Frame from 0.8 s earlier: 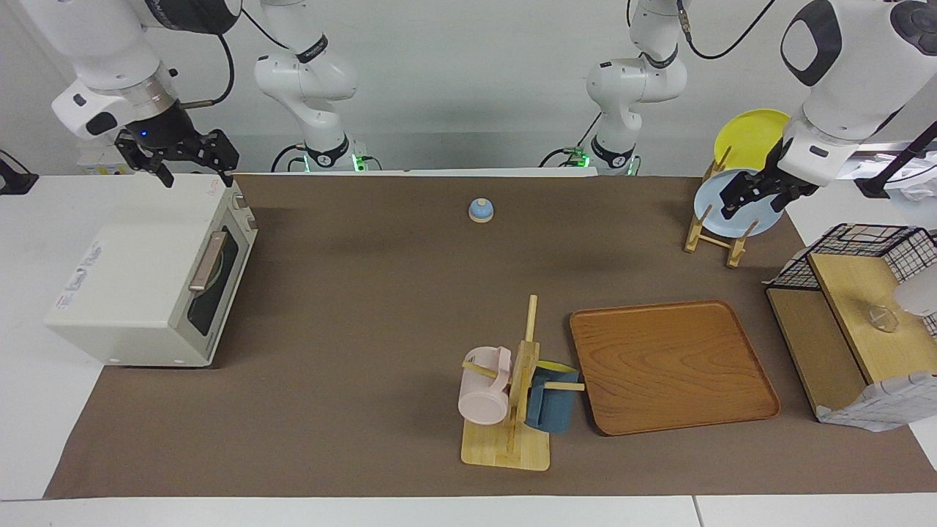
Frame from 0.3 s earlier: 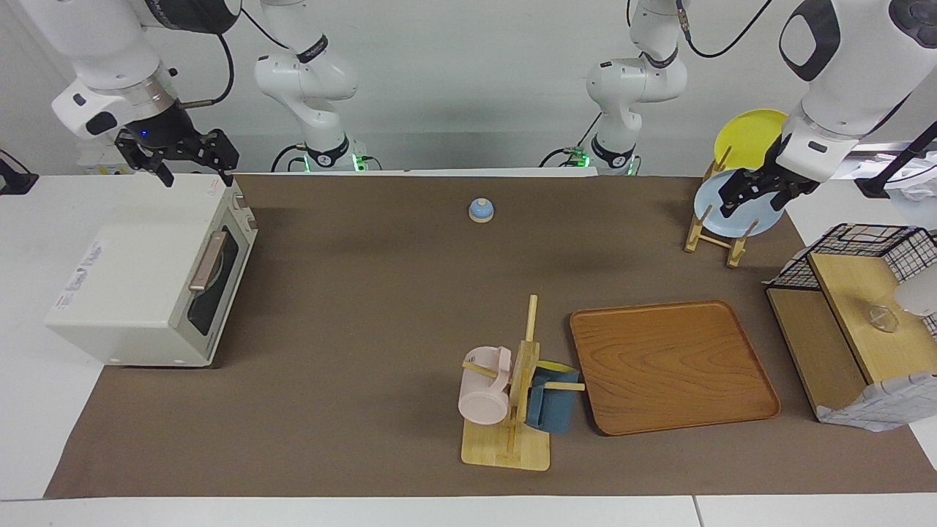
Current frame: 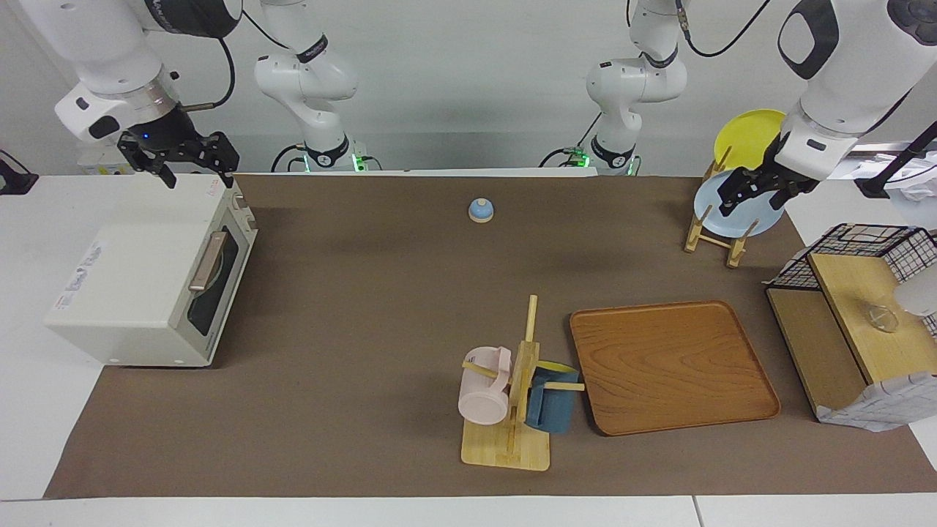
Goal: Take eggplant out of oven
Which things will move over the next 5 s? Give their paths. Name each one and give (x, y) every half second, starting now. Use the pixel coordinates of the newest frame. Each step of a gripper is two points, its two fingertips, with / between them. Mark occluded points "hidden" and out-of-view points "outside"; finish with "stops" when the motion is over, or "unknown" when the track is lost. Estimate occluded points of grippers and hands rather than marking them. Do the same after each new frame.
toaster oven door: (220, 275) (220, 275) (220, 275) (238, 284) (256, 294) (265, 303) stops
light green plate: hidden hidden hidden hidden (207, 273) (216, 275) (221, 277) (222, 278) (247, 281) (361, 282) (486, 290)
dark purple eggplant: hidden hidden hidden hidden hidden hidden hidden (232, 287) (250, 286) (325, 277) (452, 280)
robot's right gripper: (181, 189)/(233, 189) (217, 235)/(231, 235) (216, 259)/(217, 259) (231, 265)/(232, 265) (297, 304)/(297, 304) (334, 319)/(337, 319) (259, 287)/(277, 292) (263, 287)/(279, 291) (274, 284)/(275, 284) (408, 279)/(409, 280) (522, 297)/(523, 298)

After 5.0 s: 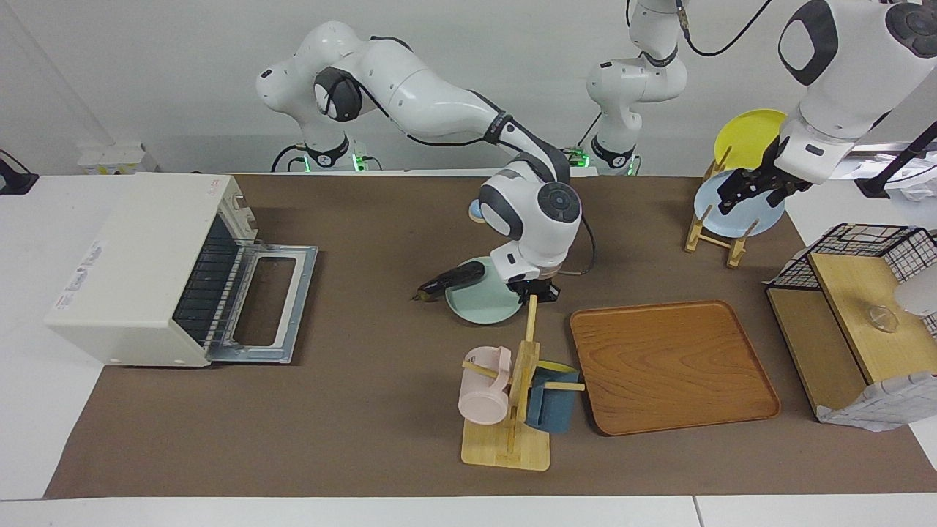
toaster oven door: (265, 303) (265, 303) (265, 303) (265, 303) (265, 303) (265, 303) (247, 290) (226, 276) stops
light green plate: (485, 290) (513, 290) stops
dark purple eggplant: (451, 280) (479, 278) (480, 278) (480, 278) (480, 278) (480, 278) (480, 278) (479, 279) (475, 280) (477, 278) (517, 280)
robot's left gripper: (726, 209)/(773, 201) (718, 222)/(761, 212) (613, 276)/(642, 255) (579, 290)/(603, 265) (579, 290)/(603, 265) (561, 294)/(579, 266) (517, 285)/(526, 252) (483, 279)/(485, 247) (496, 288)/(496, 257) (495, 287)/(495, 258) (510, 279)/(511, 263)
robot's right gripper: (519, 297)/(520, 298) (556, 292)/(574, 300) (467, 264)/(489, 273) (332, 293)/(334, 294) (317, 302)/(318, 302) (317, 301)/(318, 302) (308, 296)/(309, 296) (209, 249)/(221, 249) (152, 177)/(206, 179) (168, 196)/(220, 197) (167, 192)/(219, 192)

